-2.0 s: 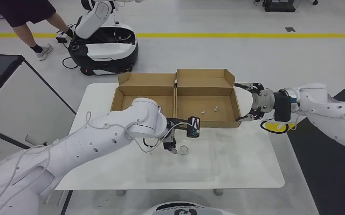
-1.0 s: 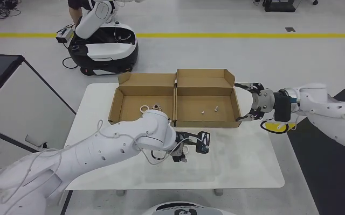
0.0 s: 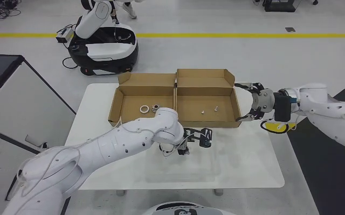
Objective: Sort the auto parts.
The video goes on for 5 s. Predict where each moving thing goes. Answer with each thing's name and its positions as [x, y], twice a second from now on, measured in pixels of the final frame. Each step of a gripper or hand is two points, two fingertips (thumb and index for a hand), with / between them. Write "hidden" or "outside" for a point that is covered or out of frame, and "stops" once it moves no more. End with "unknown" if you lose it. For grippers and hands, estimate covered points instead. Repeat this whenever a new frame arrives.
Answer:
robot's left gripper: [189, 138]/[186, 156] [185, 136]/[183, 152] [185, 139]/[183, 154] [185, 138]/[183, 151] [184, 140]/[182, 153] [183, 142]/[180, 155] [184, 141]/[181, 154] [183, 143]/[181, 155] [184, 142]/[182, 154] [183, 144]/[181, 154] [183, 148]/[183, 148]

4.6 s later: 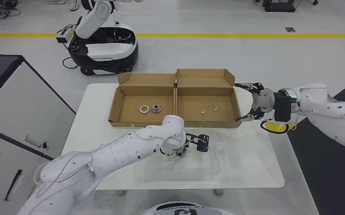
white metal ring: [182, 151] [186, 147] [190, 143] [192, 133] [186, 115] [182, 98] [174, 91] [160, 81] [142, 73] [119, 71] [102, 71]
robot's left gripper: [183, 146]/[181, 152] [184, 147]/[184, 147] [189, 140]/[189, 141] [194, 126]/[194, 127] [187, 110]/[187, 110] [183, 94]/[183, 94] [175, 87]/[175, 87] [164, 78]/[164, 78] [143, 63]/[143, 64] [132, 65]/[132, 66] [93, 54]/[93, 55]

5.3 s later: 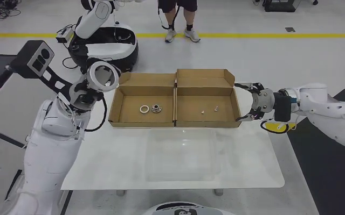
white metal ring: [103, 76] [84, 81] [89, 88] [98, 91] [77, 88] [89, 84] [116, 73] [143, 51] [151, 66] [151, 72] [138, 89]
hand on the right: outside outside outside [167, 17]/[167, 21] [151, 29]/[152, 33] [135, 35]/[135, 38] [129, 34]/[129, 37] stops
robot's left gripper: [110, 65]/[109, 66] [108, 73]/[108, 74] [95, 77]/[95, 78] [116, 81]/[115, 82] [85, 76]/[84, 77] [89, 68]/[89, 69] [116, 64]/[116, 64] [145, 47]/[145, 47] [149, 62]/[149, 62] [150, 70]/[150, 70] [134, 88]/[135, 88]

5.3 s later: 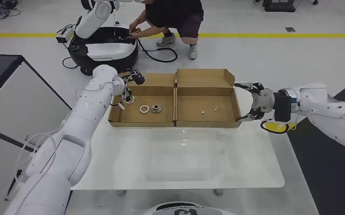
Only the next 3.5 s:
white metal ring: [130, 99] [130, 102] [130, 105] stops
hand on the left: [133, 30]/[130, 31] [133, 33]/[130, 34] [134, 35]/[130, 36] [147, 22]/[144, 23] [165, 4]/[162, 4] outside outside outside
hand on the right: [129, 34]/[129, 37] [137, 32]/[136, 35] [144, 30]/[143, 34] outside outside outside outside outside
robot's left gripper: [128, 97]/[128, 97] [128, 102]/[128, 103] [128, 103]/[130, 106] [124, 95]/[133, 110] [128, 74]/[141, 97] [138, 75]/[150, 101] [131, 86]/[143, 117] [122, 91]/[134, 127]

